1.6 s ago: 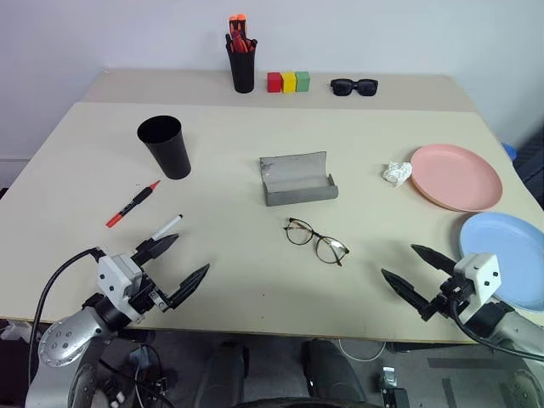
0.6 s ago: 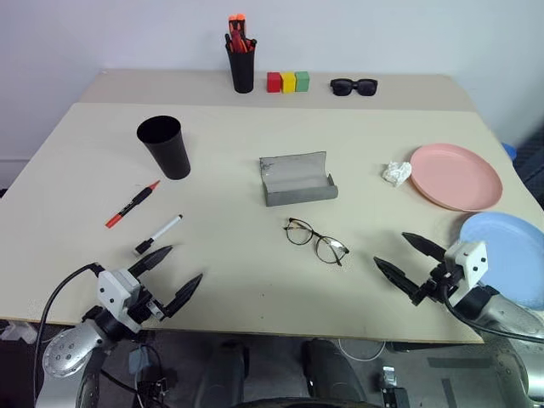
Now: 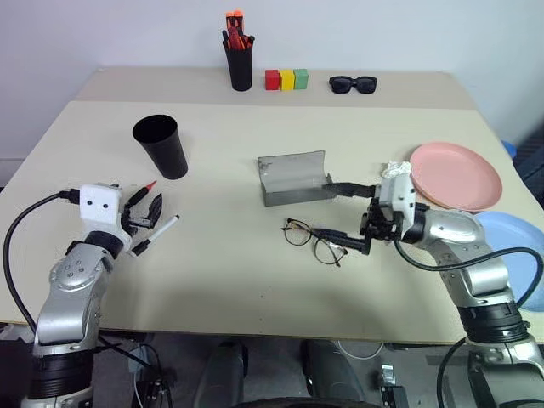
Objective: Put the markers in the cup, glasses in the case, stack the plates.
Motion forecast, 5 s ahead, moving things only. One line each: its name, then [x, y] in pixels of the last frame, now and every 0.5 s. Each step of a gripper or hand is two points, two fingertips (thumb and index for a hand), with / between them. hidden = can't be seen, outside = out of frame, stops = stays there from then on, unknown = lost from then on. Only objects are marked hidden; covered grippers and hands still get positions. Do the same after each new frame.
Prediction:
white marker with black cap: [155, 236] [153, 237] [150, 237] [149, 237] [149, 237] [150, 241] [166, 201] [164, 121] [93, 58] [105, 80] [128, 95]
left gripper: [117, 184]/[162, 193] [125, 196]/[165, 216] [132, 208]/[168, 239] [137, 216]/[169, 256] [137, 207]/[166, 243] [148, 219]/[163, 237] [168, 191]/[174, 196] [162, 115]/[167, 117] [87, 55]/[95, 54] [99, 75]/[107, 73] [121, 92]/[135, 90]
right gripper: [322, 186]/[309, 230] [318, 191]/[308, 233] [314, 196]/[306, 236] [310, 199]/[305, 238] [310, 198]/[304, 236] [310, 198]/[304, 237] [310, 195]/[304, 234] [307, 181]/[301, 221] [300, 152]/[287, 190] [297, 141]/[282, 178] [297, 141]/[281, 177]

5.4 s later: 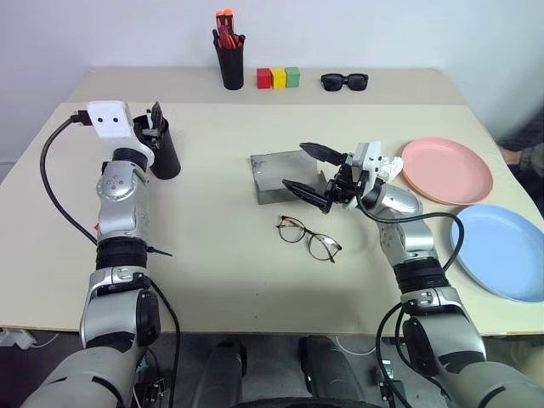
red and black marker: [122, 206] [113, 210] [113, 210] [113, 211] [114, 214] [181, 223] [153, 68] [123, 79] [94, 90] hidden hidden
left gripper: [119, 105]/[157, 102] [26, 88]/[77, 91] [70, 152]/[108, 192] [114, 180]/[136, 207] [120, 201]/[126, 205] [188, 211]/[193, 215] [148, 59]/[156, 60] [119, 73]/[127, 74] [90, 88]/[99, 87] [100, 99]/[128, 95] [105, 105]/[146, 99]
right gripper: [299, 145]/[282, 180] [298, 154]/[283, 191] [269, 197]/[268, 238] [271, 201]/[270, 243] [276, 202]/[273, 245] [279, 197]/[275, 239] [293, 156]/[279, 193] [292, 147]/[276, 184] [290, 139]/[273, 175] [293, 140]/[276, 175] [296, 139]/[277, 174]
human hand: [503, 159]/[498, 149] [493, 152]/[484, 135] [498, 158]/[490, 145] [497, 159]/[490, 148] [494, 156]/[486, 142] [497, 158]/[490, 146] [521, 176]/[516, 168] outside outside outside outside

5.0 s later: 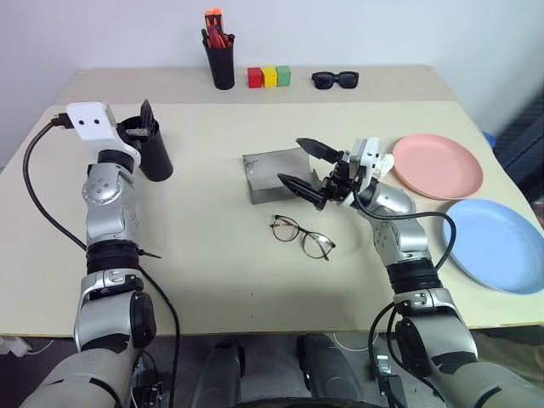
gray glasses case: [281, 177] [286, 176] [290, 176] [290, 176] [290, 175] [285, 175] [267, 188] [252, 204] [245, 202] [246, 196] [248, 194]
left gripper: [105, 105]/[146, 99] [152, 79]/[191, 82] [249, 131]/[271, 160] [280, 162]/[289, 193] [283, 179]/[287, 204] [278, 191]/[281, 198] [259, 202]/[262, 209] [243, 219]/[246, 227] [235, 219]/[238, 227] [236, 212]/[240, 227] [238, 206]/[243, 239]
right gripper: [296, 139]/[277, 174] [326, 154]/[303, 183] [364, 188]/[340, 217] [377, 192]/[349, 220] [377, 182]/[347, 211] [373, 181]/[344, 209] [371, 182]/[342, 211] [370, 186]/[342, 214] [367, 188]/[340, 216] [364, 190]/[338, 219] [361, 193]/[338, 223]

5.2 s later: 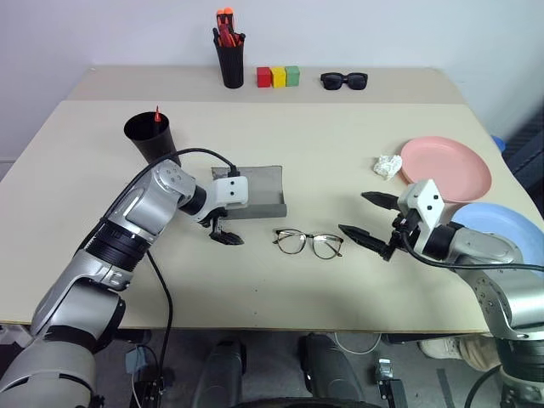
gray glasses case: [248, 193] [253, 195] [258, 198] [264, 199] [266, 199] [267, 200] stops
left gripper: [239, 204]/[244, 243] [250, 206]/[254, 235] [261, 210]/[263, 226] [264, 201]/[269, 218] [260, 183]/[269, 206] [257, 165]/[269, 194] [236, 213]/[248, 242] [225, 238]/[236, 268] [209, 228]/[223, 257] [213, 245]/[221, 277] [215, 245]/[224, 277]
right gripper: [360, 194]/[338, 224] [361, 193]/[338, 224] [363, 194]/[340, 225] [357, 200]/[338, 232] [345, 209]/[334, 243] [334, 217]/[330, 254] [316, 225]/[317, 261] [312, 221]/[317, 254] [310, 223]/[317, 254] [305, 220]/[312, 254] [298, 212]/[304, 249]

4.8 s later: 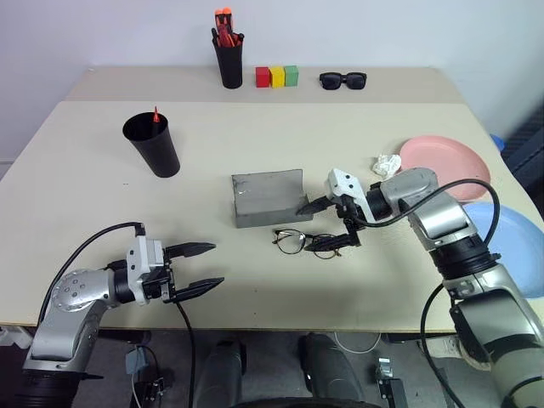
left gripper: [216, 246]/[224, 278] [214, 243]/[224, 275] [215, 244]/[224, 275] [216, 245]/[226, 275] [216, 245]/[226, 276] [217, 246]/[228, 278] [217, 249]/[227, 281] [217, 248]/[227, 281] [219, 246]/[230, 278] [228, 239]/[239, 271] [230, 236]/[242, 268]
right gripper: [296, 213]/[303, 249] [301, 210]/[306, 250] [301, 225]/[304, 262] [296, 223]/[299, 259] [305, 226]/[307, 257] [306, 234]/[307, 245] [305, 236]/[305, 241] [308, 235]/[309, 246] [308, 228]/[308, 250] [306, 236]/[306, 244] [309, 242]/[309, 245]

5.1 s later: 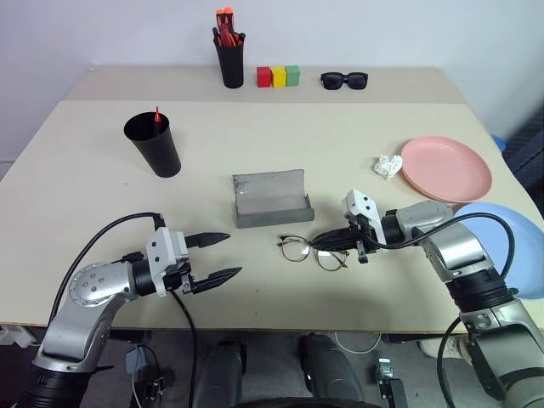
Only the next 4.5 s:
thin-framed eyeglasses: [313, 253] [314, 250] [314, 250] [314, 251] [314, 255] [313, 262] stops
left gripper: [230, 235]/[242, 268] [228, 241]/[239, 274] [225, 248]/[235, 281] [223, 247]/[234, 280] [223, 246]/[234, 278] [225, 246]/[235, 279] [226, 246]/[236, 279] [226, 246]/[237, 278] stops
right gripper: [309, 242]/[310, 246] [314, 235]/[316, 257] [317, 232]/[319, 262] [315, 239]/[318, 270] [313, 245]/[316, 269] [311, 250]/[312, 260] [312, 253]/[312, 260] [315, 253]/[316, 266] [318, 253]/[319, 272] [316, 255]/[318, 276]

